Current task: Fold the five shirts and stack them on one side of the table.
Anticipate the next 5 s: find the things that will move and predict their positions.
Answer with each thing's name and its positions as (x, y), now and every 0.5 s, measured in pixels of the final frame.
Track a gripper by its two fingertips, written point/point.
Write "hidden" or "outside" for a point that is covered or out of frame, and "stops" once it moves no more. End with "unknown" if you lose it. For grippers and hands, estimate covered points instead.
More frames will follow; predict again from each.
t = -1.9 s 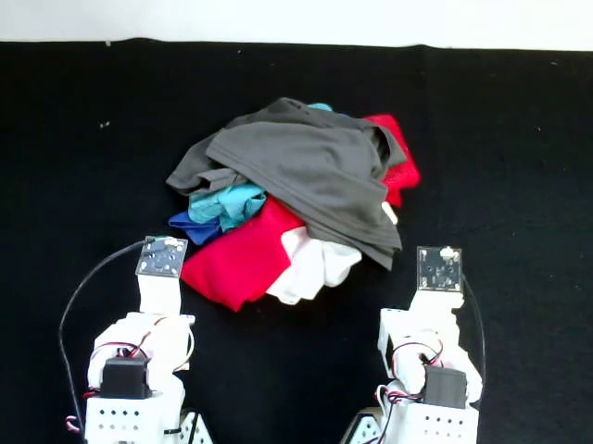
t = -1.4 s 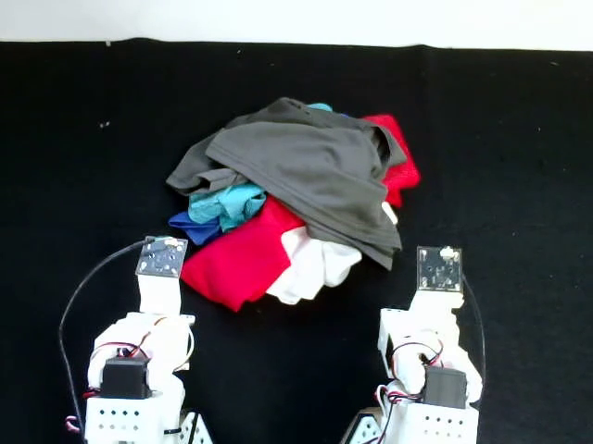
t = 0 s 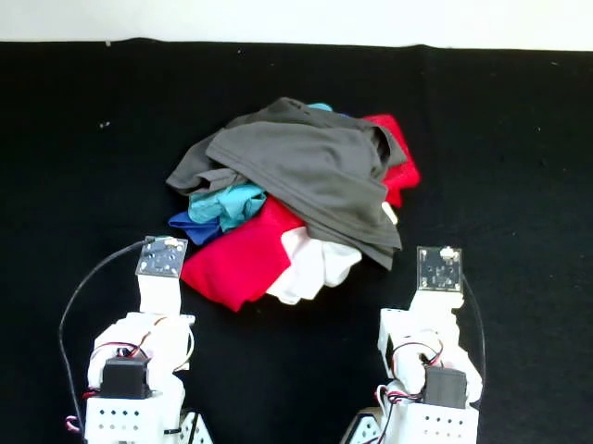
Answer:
left gripper: (158, 326)/(167, 327) (158, 326)/(167, 327) (158, 326)/(167, 327) (158, 326)/(167, 327) (158, 326)/(167, 327) (158, 326)/(167, 327) (158, 326)/(167, 327) (158, 326)/(167, 327) (158, 326)/(167, 327) (151, 310)/(162, 311) (132, 268)/(180, 272)

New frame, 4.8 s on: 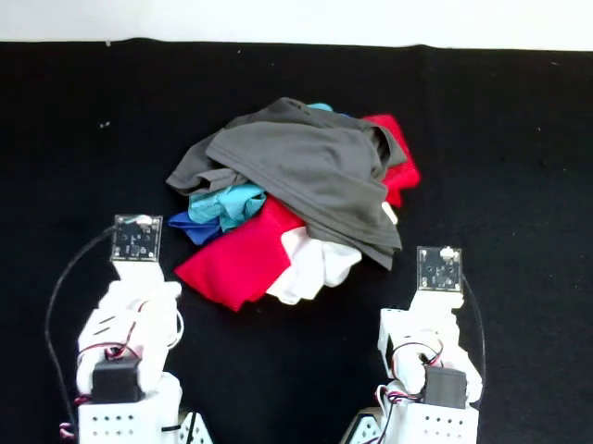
gray shirt: (298, 172) (298, 172) (298, 172) (298, 172) (298, 172) (298, 172) (298, 172) (298, 172) (298, 173) (280, 173) (223, 166)
red shirt: (293, 215) (293, 215) (293, 215) (293, 215) (293, 215) (293, 215) (293, 215) (293, 215) (293, 215) (285, 211) (260, 200)
white printed shirt: (322, 246) (322, 246) (322, 246) (322, 246) (322, 246) (322, 246) (322, 246) (322, 246) (322, 246) (319, 241) (309, 228)
turquoise shirt: (254, 176) (254, 176) (254, 176) (254, 176) (254, 176) (254, 176) (254, 176) (254, 176) (254, 176) (244, 171) (214, 153)
left gripper: (142, 289)/(155, 290) (120, 243)/(210, 251) (92, 222)/(191, 222) (108, 203)/(203, 199) (178, 207)/(263, 212) (206, 188)/(291, 199) (209, 166)/(295, 180) (217, 160)/(258, 165) (239, 172)/(303, 176) (233, 183)/(291, 187) (166, 181)/(193, 184)

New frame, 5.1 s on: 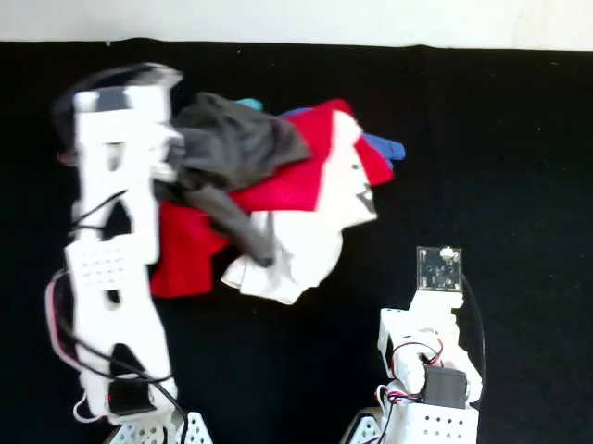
gray shirt: (208, 165) (44, 205) (28, 229) (28, 229) (28, 229) (28, 229) hidden hidden hidden hidden hidden
red shirt: (253, 197) (98, 213) (67, 229) (67, 229) (67, 229) (67, 229) (71, 224) (78, 217) (82, 215) (82, 215) (72, 213)
white printed shirt: (306, 224) (210, 222) (189, 221) (189, 221) (189, 221) (189, 221) (145, 227) (83, 237) (48, 247) (49, 248) (42, 252)
left gripper: (148, 180)/(167, 183) outside outside outside (94, 178)/(155, 177) (161, 241)/(215, 249) (93, 259)/(129, 259) (19, 264)/(39, 257) outside (19, 190)/(82, 178) (14, 194)/(64, 183)
right gripper: (412, 327)/(422, 328) (412, 327)/(422, 328) (412, 327)/(422, 328) (409, 303)/(417, 304) (402, 265)/(411, 265) (435, 242)/(444, 242) (460, 217)/(469, 219) (473, 197)/(482, 200) (461, 201)/(470, 204) (449, 209)/(458, 210) (441, 204)/(450, 205)

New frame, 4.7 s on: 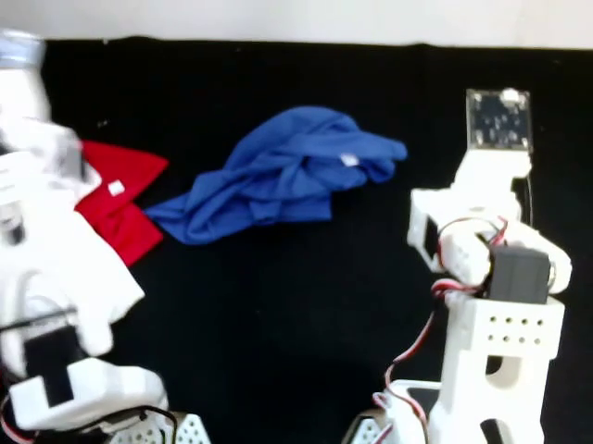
red shirt: (82, 215) (65, 213) (49, 211) stops
white printed shirt: (50, 248) (37, 255) (24, 262) stops
blue printed shirt: (280, 177) (280, 177) (280, 177) (280, 177) (280, 177) (262, 182) (216, 195) (170, 208) (167, 212) stops
left gripper: (19, 190)/(82, 178) (11, 197)/(53, 186) (3, 205)/(24, 195) (64, 202)/(77, 197) (170, 191)/(184, 193) (216, 186)/(235, 191) (174, 188)/(202, 192) (132, 190)/(170, 192) (245, 180)/(271, 191) (243, 178)/(265, 186) (239, 178)/(248, 181)
right gripper: (443, 211)/(452, 212) (439, 200)/(448, 201) (435, 189)/(444, 189) (444, 195)/(454, 195) (462, 211)/(471, 212) (470, 219)/(480, 221) (465, 216)/(474, 218) (460, 213)/(469, 215) stops

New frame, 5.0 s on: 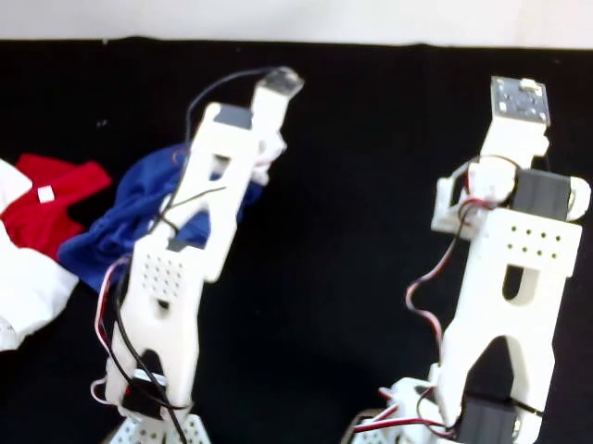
blue printed shirt: (164, 212) (162, 209) (164, 211) (167, 211) (171, 212) (177, 217) (179, 219) (176, 215) (170, 210) (269, 193) (337, 171)
left gripper: (239, 178)/(248, 181) (235, 166)/(244, 169) (217, 169)/(239, 176) (207, 163)/(232, 171) (223, 188)/(240, 194) (255, 218)/(271, 226) (273, 223)/(288, 231) (264, 191)/(275, 197) (252, 147)/(260, 150) (348, 59)/(357, 63) (358, 18)/(367, 21)
right gripper: (460, 213)/(469, 215) (460, 213)/(469, 215) (460, 213)/(469, 215) (460, 213)/(469, 215) (460, 213)/(469, 215) (460, 213)/(469, 215) (459, 214)/(468, 215) (458, 216)/(468, 218) (455, 226)/(464, 228) (500, 249)/(508, 253) (487, 255)/(495, 259)

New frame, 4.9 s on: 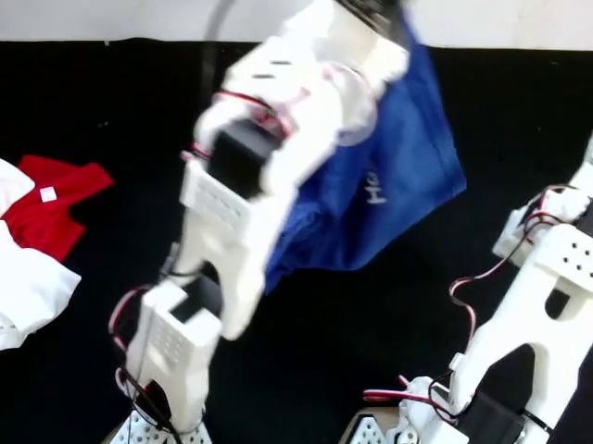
blue printed shirt: (352, 171) (278, 172) (205, 173) (197, 173) (206, 174) (271, 172) (273, 230) (275, 235) (277, 240) (278, 238) (278, 232)
left gripper: (391, 7)/(400, 11) (224, 62)/(232, 62) (57, 116)/(64, 114) (20, 130)/(27, 127) (16, 134)/(23, 131) (107, 166)/(115, 164) (132, 237)/(139, 234) (131, 255)/(138, 252) (130, 274)/(137, 270) (130, 285)/(136, 281) (130, 285)/(136, 281)
right gripper: (511, 255)/(520, 260) (388, 253)/(396, 253) (264, 250)/(271, 246) (267, 219)/(275, 215) (302, 179)/(310, 177) (385, 153)/(394, 150) (380, 220)/(388, 217) (369, 248)/(378, 245) (359, 276)/(367, 272) (369, 268)/(377, 265) (381, 252)/(390, 250)

